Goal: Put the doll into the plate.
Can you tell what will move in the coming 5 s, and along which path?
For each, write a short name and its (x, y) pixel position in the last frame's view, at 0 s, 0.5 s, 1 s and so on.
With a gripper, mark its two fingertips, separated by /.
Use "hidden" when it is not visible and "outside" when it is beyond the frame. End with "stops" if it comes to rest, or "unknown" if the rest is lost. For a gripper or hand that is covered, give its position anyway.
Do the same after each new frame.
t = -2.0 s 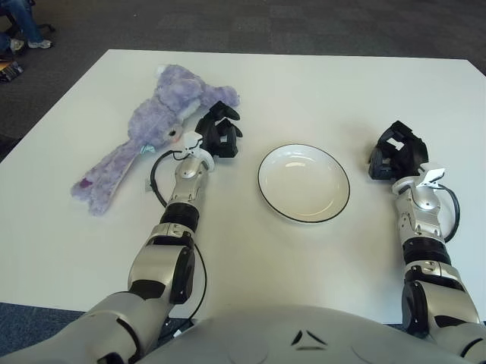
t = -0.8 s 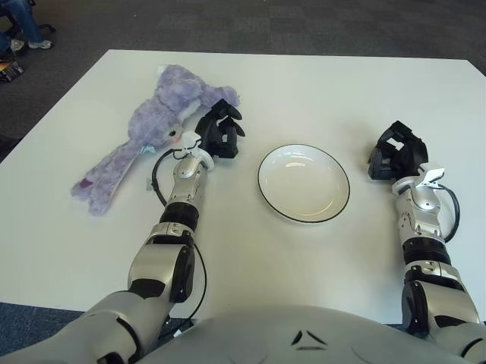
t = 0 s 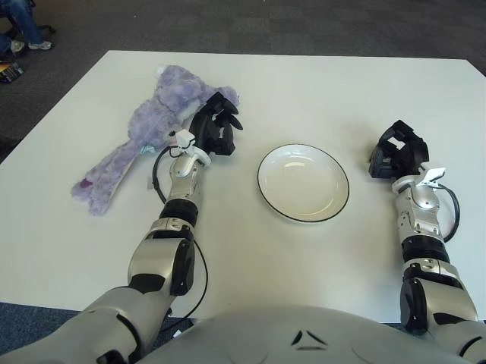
left gripper: (229, 123)/(238, 113) (234, 124)/(243, 110) (229, 135)/(237, 111) (220, 138)/(219, 96) (209, 137)/(193, 72) (197, 133)/(165, 48) (179, 121)/(138, 31) (159, 121)/(128, 39) (164, 126)/(141, 51) (172, 127)/(153, 64) (178, 129)/(161, 71)

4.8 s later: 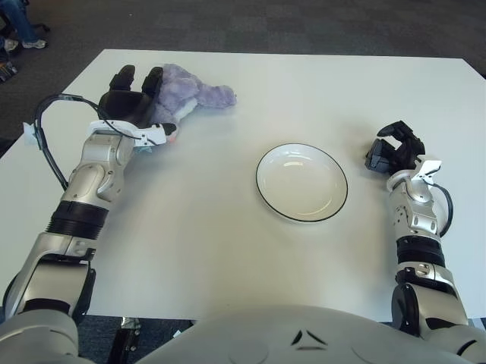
left gripper: (176, 127)/(159, 67) (180, 130)/(164, 77) (185, 133)/(170, 81) (190, 135)/(174, 84) (194, 133)/(173, 81) (196, 132)/(171, 78) (195, 132)/(170, 78) (192, 131)/(169, 81) (188, 129)/(168, 83) (185, 127)/(168, 86) (183, 127)/(170, 87)

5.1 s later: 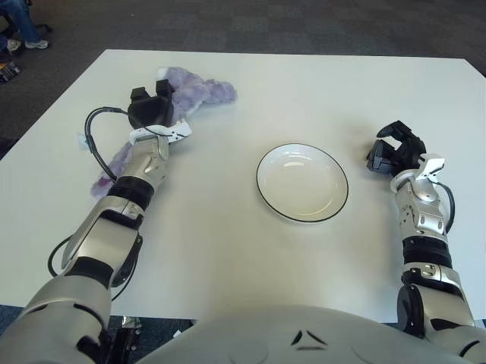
purple plush bunny: (162, 121) (162, 122) (163, 122) (164, 122) (164, 122) (165, 120) (168, 117) (171, 110) (171, 103) (173, 98) (177, 91)
left gripper: (182, 127)/(172, 88) (182, 126)/(175, 91) (182, 125)/(177, 93) (184, 125)/(178, 94) (186, 124)/(180, 96) (188, 123)/(181, 96) (190, 120)/(185, 94) (190, 115)/(183, 92) (190, 111)/(183, 90) (190, 108)/(183, 87) (193, 105)/(185, 84)

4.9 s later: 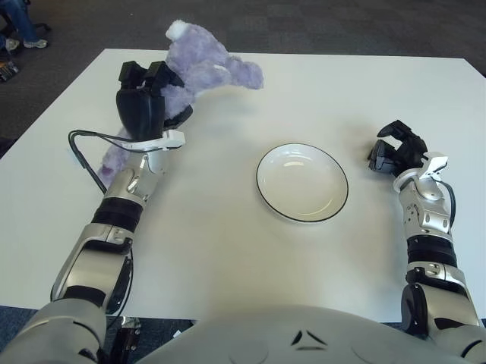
purple plush bunny: (175, 93) (183, 85) (191, 79) (205, 81) (223, 92) (234, 103) (242, 113) (252, 126) (261, 141) (267, 146) (270, 147)
left gripper: (191, 106)/(184, 85) (196, 103)/(188, 81) (201, 102)/(193, 78) (211, 108)/(204, 83) (221, 119)/(218, 94) (228, 130)/(227, 105) (235, 139)/(235, 113) (244, 151)/(246, 126) (250, 163)/(255, 139) (256, 166)/(261, 143) (259, 167)/(266, 144)

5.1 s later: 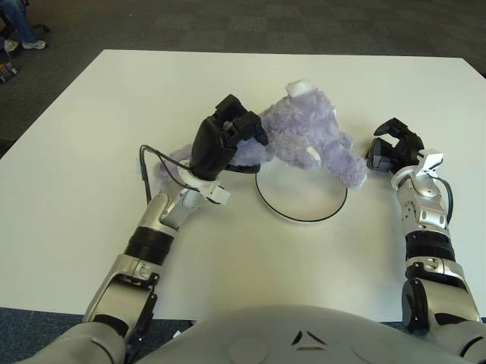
purple plush bunny: (270, 147) (275, 150) (284, 156) (291, 161) (294, 165) (296, 167) (298, 168) (298, 167) (299, 164) stops
left gripper: (260, 168)/(267, 144) (263, 170)/(270, 147) (270, 175)/(278, 152) (274, 179)/(284, 156) (278, 182)/(289, 160) (281, 184)/(292, 162) (283, 187)/(293, 165) (284, 185)/(294, 163) (287, 184)/(297, 158) (291, 188)/(303, 145) (289, 194)/(308, 132)

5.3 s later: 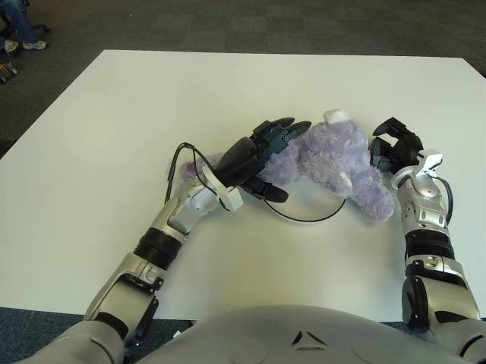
left gripper: (288, 197)/(311, 124) (284, 191)/(307, 114) (264, 164)/(281, 95) (244, 136)/(256, 76) (223, 109)/(230, 57) (206, 97)/(216, 74) (208, 97)/(214, 90) (213, 104)/(218, 102) (216, 105)/(223, 106) (216, 111)/(224, 110) (216, 117)/(224, 113)
right gripper: (376, 138)/(373, 134) (375, 138)/(372, 134) (375, 138)/(372, 134) (374, 138)/(371, 134) (374, 137)/(371, 133) (374, 136)/(371, 133) (374, 136)/(371, 133) (377, 136)/(378, 132) (380, 137)/(381, 133) (388, 141)/(390, 136) (396, 144)/(398, 140)

